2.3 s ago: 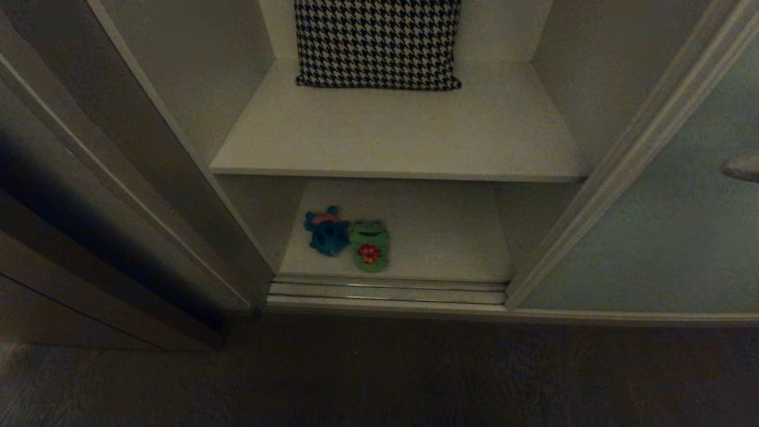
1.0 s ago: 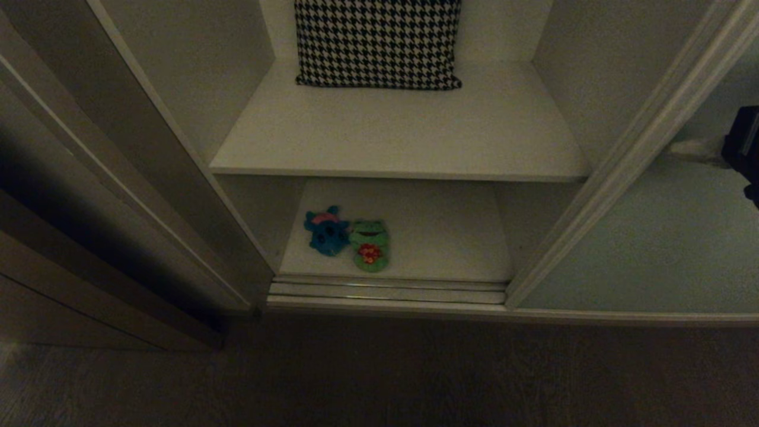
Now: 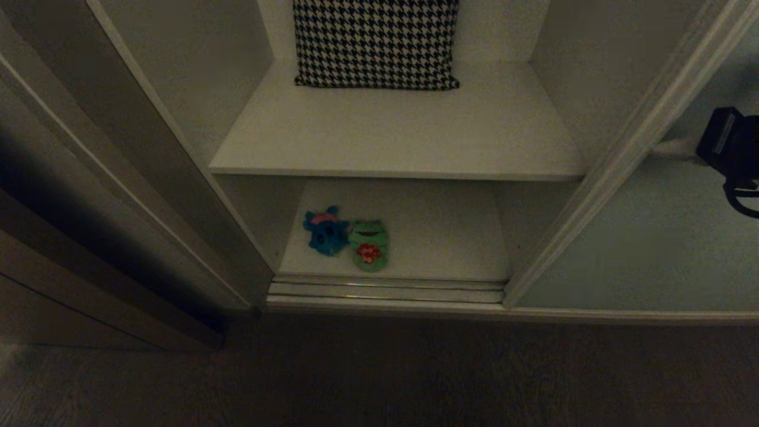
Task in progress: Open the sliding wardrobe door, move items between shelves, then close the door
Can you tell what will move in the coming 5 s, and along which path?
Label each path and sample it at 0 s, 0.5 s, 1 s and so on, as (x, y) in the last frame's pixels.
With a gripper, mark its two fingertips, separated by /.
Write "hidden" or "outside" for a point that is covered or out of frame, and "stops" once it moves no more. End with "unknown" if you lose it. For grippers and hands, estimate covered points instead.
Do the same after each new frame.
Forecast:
frosted sliding wardrobe door: (670, 193) (648, 176) (619, 163) (584, 156) (548, 151) (521, 147) (503, 144) (493, 143) (487, 142) stops
robot's right gripper: (644, 138)/(645, 138) (593, 129)/(594, 130) (528, 135)/(528, 136) (616, 174)/(617, 174) outside outside outside outside outside outside outside

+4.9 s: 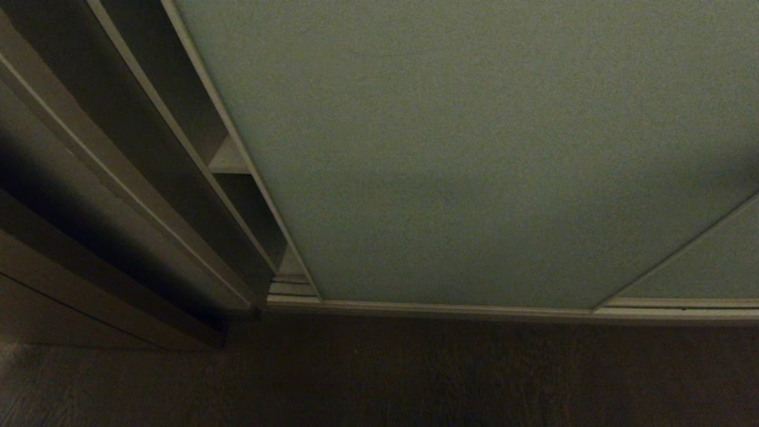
frosted sliding wardrobe door: (487, 142) (480, 141) (460, 140) (437, 138) (420, 136) (413, 135) stops
robot's right gripper: outside outside outside outside outside (757, 139)/(758, 140) outside outside outside outside outside

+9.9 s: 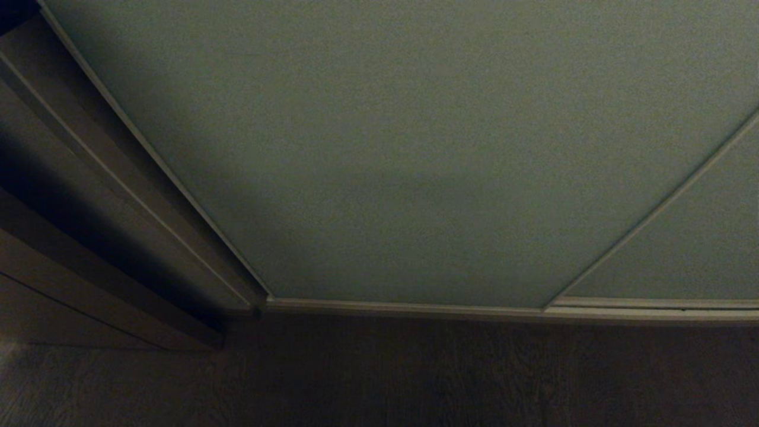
frosted sliding wardrobe door: (409, 135) (414, 135) (436, 138) (460, 140) (490, 144) (517, 146) (534, 149) (555, 153) (588, 157) (620, 164) (644, 177)
robot's left gripper: outside outside outside outside outside outside outside outside outside (303, 5)/(304, 5) (122, 139)/(124, 139)

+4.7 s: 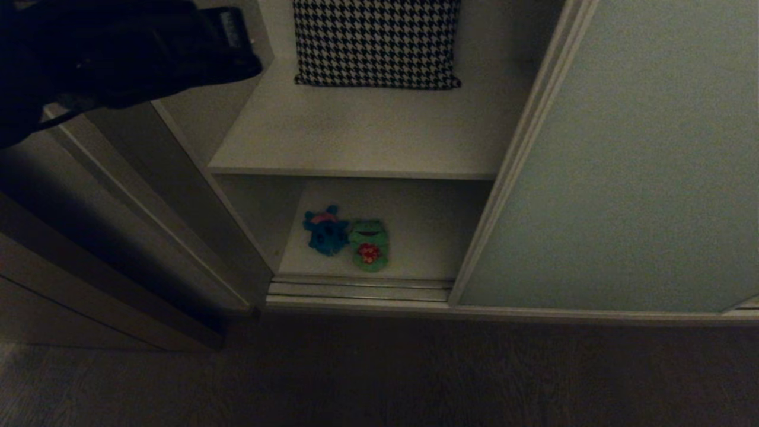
frosted sliding wardrobe door: (630, 166) (651, 182) (672, 198) (690, 214) (699, 229) (703, 234) (704, 238) (703, 233) (703, 228) (703, 224) (704, 221)
blue plush toy with pink shorts: (327, 231) (327, 231) (327, 231) (327, 231) (327, 231) (323, 215) (318, 194) (309, 169) (301, 145) (294, 125) (289, 115)
green frog plush toy: (369, 244) (369, 244) (369, 244) (369, 244) (369, 244) (368, 230) (366, 209) (364, 187) (361, 165) (359, 147) (357, 138)
robot's left gripper: (241, 35)/(242, 35) (48, 221)/(50, 221) outside outside stops

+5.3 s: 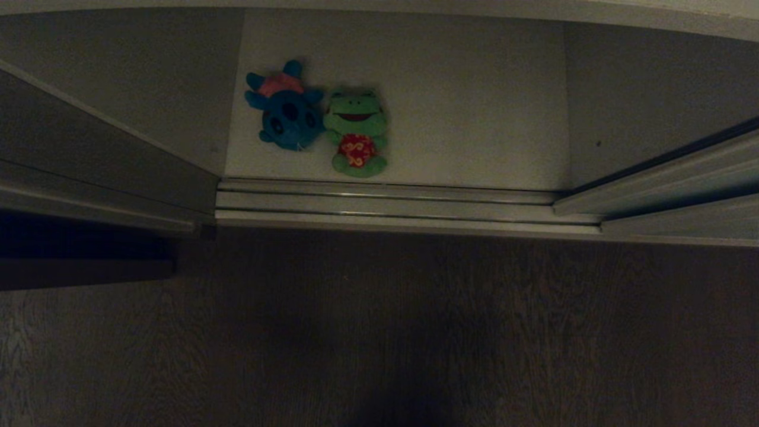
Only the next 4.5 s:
blue plush toy with pink shorts: (286, 108) (286, 108) (286, 108) (286, 108) (286, 108) (286, 107) (286, 99) (283, 93) (283, 104) (286, 128)
robot's left gripper: outside (105, 367)/(106, 367) (208, 266)/(209, 266) (236, 195)/(237, 195) (227, 163)/(258, 157) (236, 148)/(275, 137) (250, 140)/(288, 124) (263, 133)/(284, 123) (279, 138)/(279, 138) (268, 131)/(269, 131)

